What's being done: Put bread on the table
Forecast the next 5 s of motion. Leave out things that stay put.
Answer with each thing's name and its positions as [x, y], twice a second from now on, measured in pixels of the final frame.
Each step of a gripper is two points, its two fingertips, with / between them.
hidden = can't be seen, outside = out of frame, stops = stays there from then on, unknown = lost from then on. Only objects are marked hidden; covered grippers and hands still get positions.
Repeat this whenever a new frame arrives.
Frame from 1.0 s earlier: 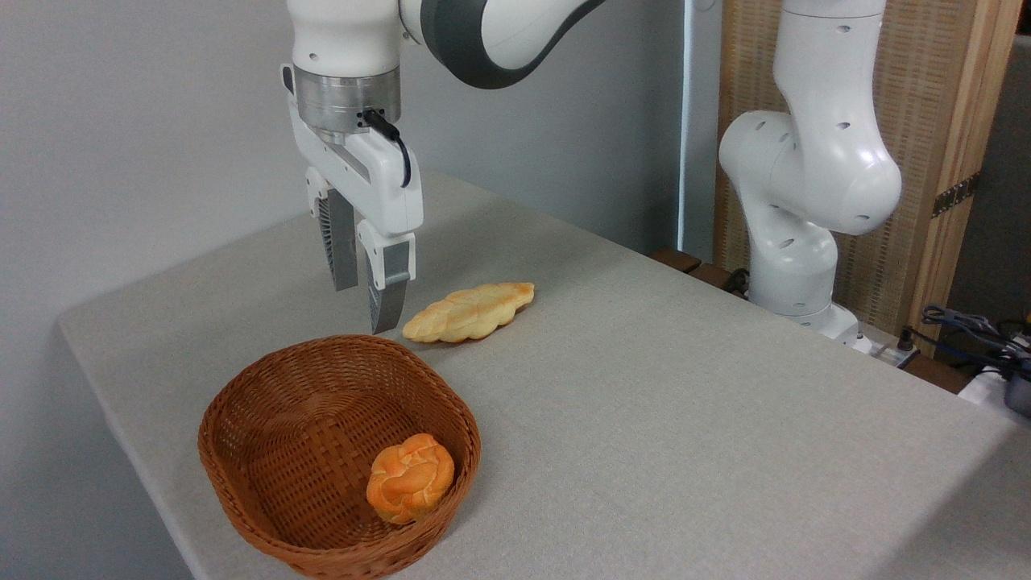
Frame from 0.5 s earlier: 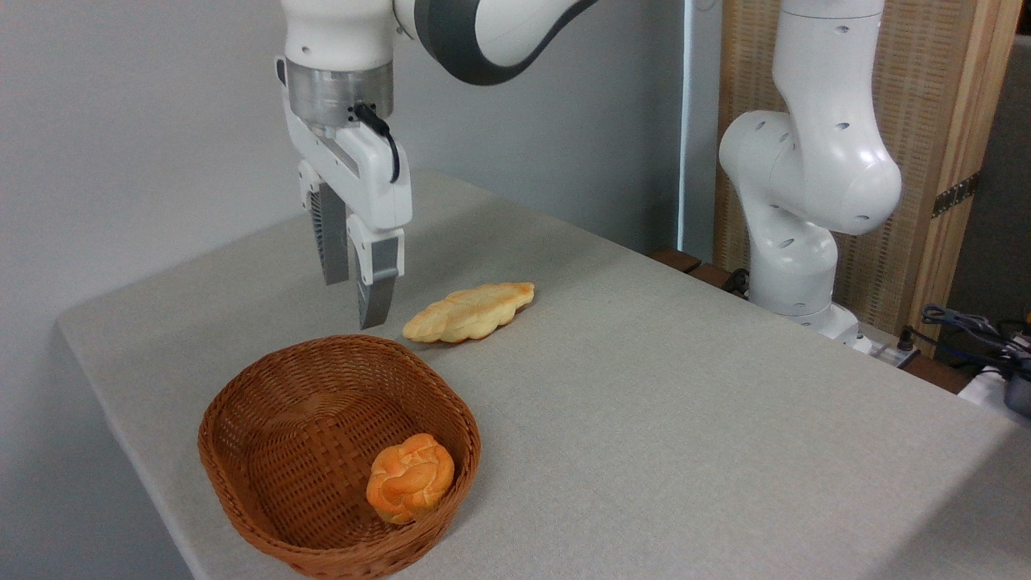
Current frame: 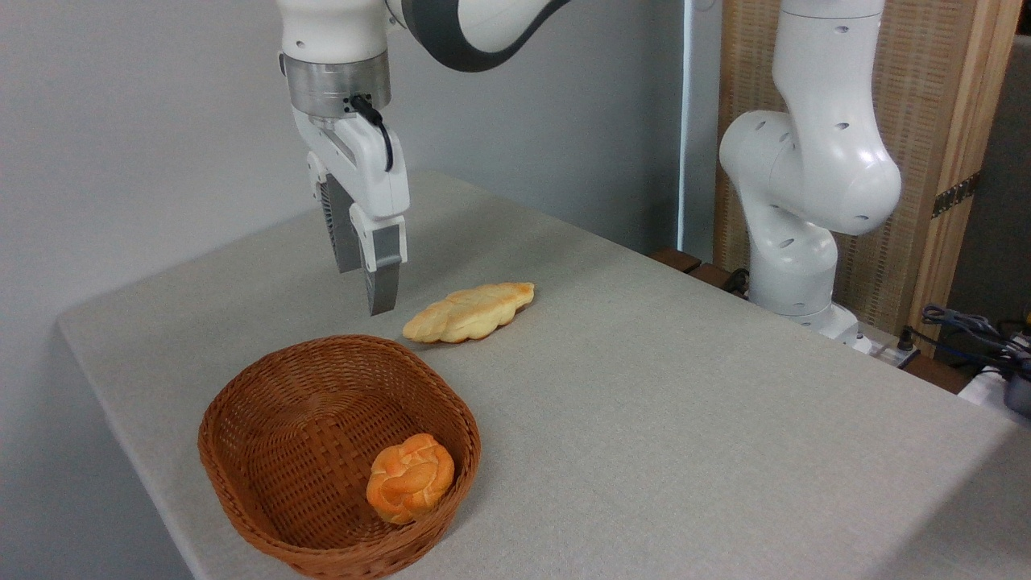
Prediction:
round orange bread roll: [411, 478] [411, 478] [411, 478] [411, 478] [411, 478] [411, 478] [411, 478] [409, 480] [406, 466] [408, 458] [421, 384]
robot gripper: [350, 269]/[382, 311] [350, 271]/[382, 313] [353, 278]/[383, 316] [357, 285]/[386, 322] [361, 308]/[397, 347] [365, 341]/[411, 383] [377, 403]/[423, 452] [390, 458]/[428, 504] [380, 466]/[416, 511] [382, 467]/[406, 499] [396, 392]/[422, 422]

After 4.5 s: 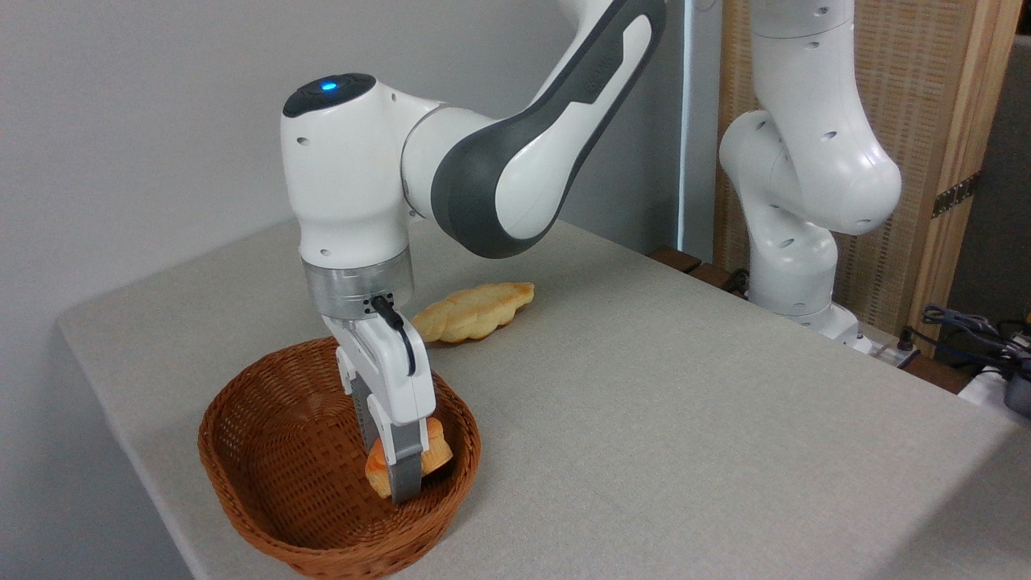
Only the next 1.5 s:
round orange bread roll: [408, 458] [421, 384] [435, 310] [466, 301]
robot gripper: [382, 467]/[406, 499] [396, 392]/[422, 422] [411, 316]/[438, 344] [445, 313]/[475, 337]

